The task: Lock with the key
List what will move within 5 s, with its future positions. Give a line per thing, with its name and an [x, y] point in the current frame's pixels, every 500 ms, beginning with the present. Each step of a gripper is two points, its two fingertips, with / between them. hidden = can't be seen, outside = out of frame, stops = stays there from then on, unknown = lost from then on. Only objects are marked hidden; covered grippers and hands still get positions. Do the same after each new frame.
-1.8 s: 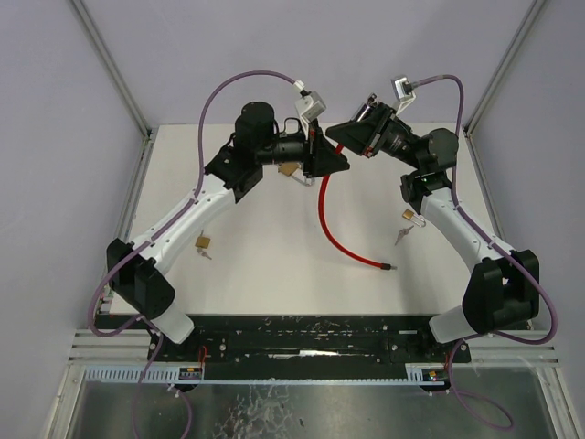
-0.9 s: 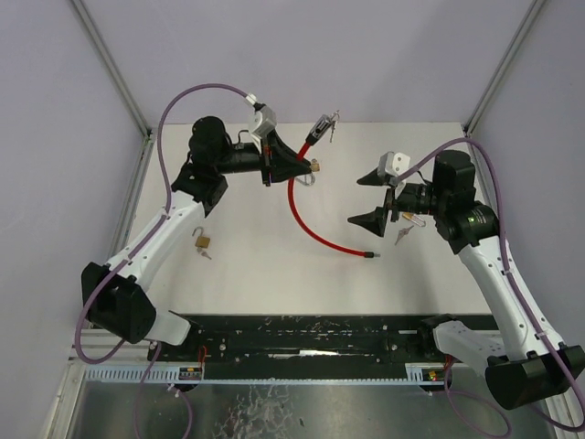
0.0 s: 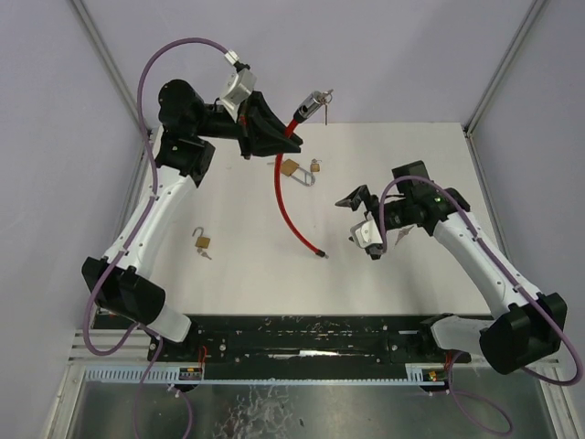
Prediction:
red cable lock with keys: [296, 176] [298, 145] [311, 146] [325, 150] [334, 152] [337, 155] [340, 176] [350, 184] [348, 185] [344, 185] [340, 184]
robot's left gripper: [299, 140]/[299, 143] [300, 119]/[301, 122] [318, 124]/[321, 127] [327, 133]/[330, 135] [338, 144]/[341, 146] [341, 147]/[344, 149] [350, 161]/[351, 164] [358, 168]/[359, 185] [360, 176]/[360, 188] [359, 180]/[359, 182] [347, 180]/[346, 183]
robot's right gripper: [349, 237]/[336, 206] [346, 163]/[353, 127] [353, 135]/[353, 111] [352, 117]/[353, 107] [347, 114]/[351, 108] [348, 114]/[350, 110] [354, 131]/[353, 121] [351, 142]/[349, 132] [352, 144]/[350, 134] [352, 145]/[349, 135] [355, 176]/[345, 142]

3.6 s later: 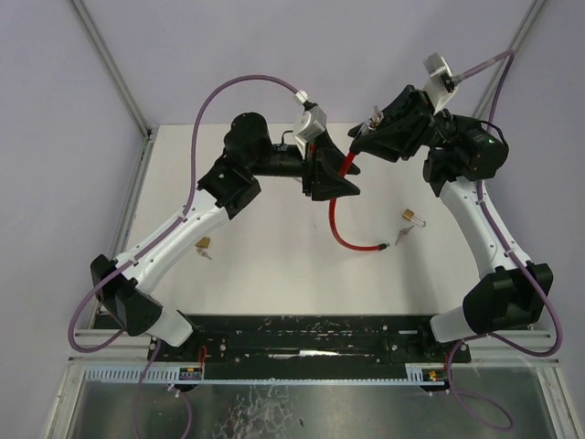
red cable lock with keys: [351, 185] [347, 185] [343, 184] [339, 184] [335, 184] [331, 184] [327, 184] [323, 184] [319, 184] [315, 184] [311, 184]
robot's left gripper: [359, 169]/[359, 185] [360, 176]/[360, 188] [359, 180]/[359, 183] [345, 179]/[344, 182] [318, 188]/[317, 191] [308, 198]/[308, 201] [305, 199]/[305, 202] [300, 191]/[300, 194] [289, 173]/[290, 175] [283, 164]/[283, 165] [280, 163]/[281, 164]
robot's right gripper: [352, 142]/[349, 132] [353, 144]/[350, 134] [353, 145]/[349, 136] [355, 182]/[345, 147] [354, 214]/[352, 172] [355, 235]/[346, 205] [344, 227]/[332, 208] [340, 245]/[329, 228] [336, 264]/[323, 247] [327, 273]/[312, 257] [318, 279]/[301, 265]

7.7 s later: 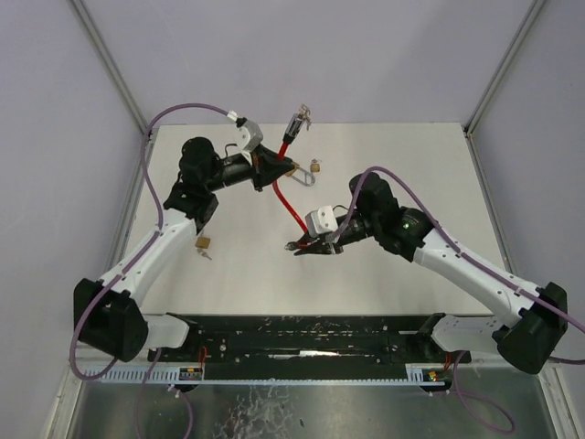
red cable lock with keys: [290, 183] [292, 187] [293, 191] [295, 196] [297, 200] [299, 204] [301, 208] [303, 213] [305, 217] [307, 221] [308, 225]
robot's left gripper: [293, 161]/[294, 163] [287, 185]/[288, 188] [290, 195]/[291, 197] [293, 200]/[294, 203] [295, 203]/[296, 206] [295, 208]/[295, 211] [292, 210]/[293, 213] [293, 211]/[293, 214] [288, 209]/[289, 212] [286, 213]/[287, 216] [290, 218]/[291, 221]
robot's right gripper: [294, 251]/[293, 247] [316, 252]/[315, 249] [316, 245]/[315, 242] [317, 240]/[317, 238] [317, 240]/[316, 238] [317, 240]/[317, 238] [319, 241]/[319, 238] [322, 245]/[321, 243] [324, 237]/[324, 235] [323, 238]/[323, 237] [323, 242]/[323, 240]

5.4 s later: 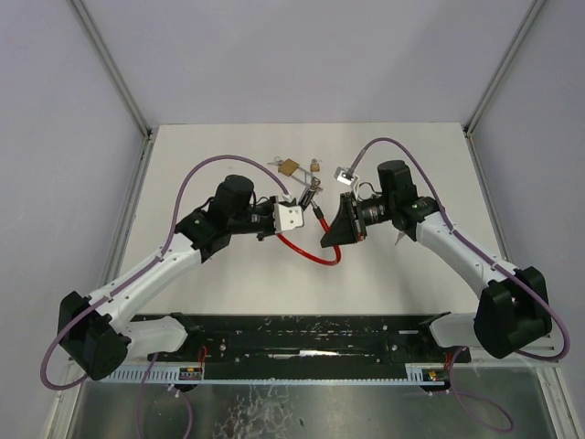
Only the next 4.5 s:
red cable lock with keys: [310, 229] [312, 228] [313, 227] [315, 226] [317, 226] [319, 225] [321, 224] [323, 223] stops
robot's left gripper: [294, 221]/[295, 224] [291, 219]/[291, 222] [281, 215]/[282, 218] [282, 217]/[282, 219] [288, 227]/[288, 230] [288, 226]/[288, 229] [291, 226]/[291, 229] [300, 227]/[300, 230] [307, 225]/[307, 227] [306, 223]/[306, 226]
robot's right gripper: [321, 243]/[321, 241] [324, 242]/[324, 241] [321, 245]/[321, 243] [322, 245]/[322, 243] [324, 249]/[323, 248] [323, 250]/[323, 248] [328, 241]/[328, 238] [337, 236]/[337, 232] [342, 231]/[343, 228] [346, 229]/[346, 226]

